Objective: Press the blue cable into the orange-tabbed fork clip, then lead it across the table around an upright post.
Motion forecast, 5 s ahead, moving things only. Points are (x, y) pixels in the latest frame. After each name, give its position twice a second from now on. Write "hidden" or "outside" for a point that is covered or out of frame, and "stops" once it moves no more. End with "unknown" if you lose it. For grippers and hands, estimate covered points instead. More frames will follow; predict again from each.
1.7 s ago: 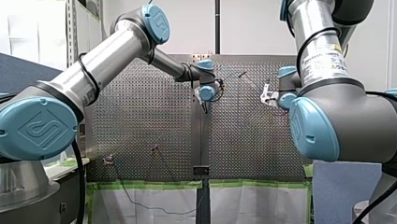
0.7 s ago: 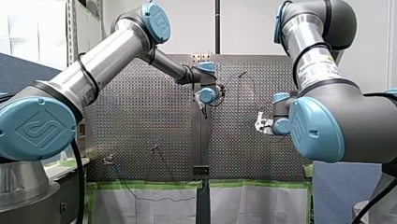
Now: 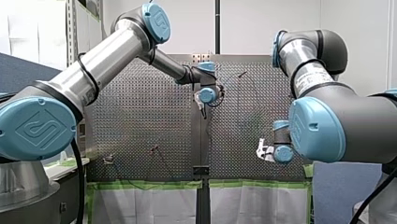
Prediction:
thin blue cable: (203, 140) (205, 137) (206, 134) (207, 132) (208, 132) (209, 132) stops
robot's left gripper: (221, 90) (220, 91) (220, 91) (215, 96) (216, 97) (221, 99) (224, 86) (231, 60) (225, 58) (214, 54) (213, 58)
robot's right gripper: (276, 156) (282, 173) (285, 185) stops

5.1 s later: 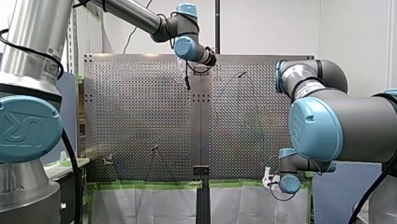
robot's left gripper: (213, 59) (212, 70) (209, 81) (205, 91) (200, 100) (194, 108) (191, 106) (189, 115) (188, 119) stops

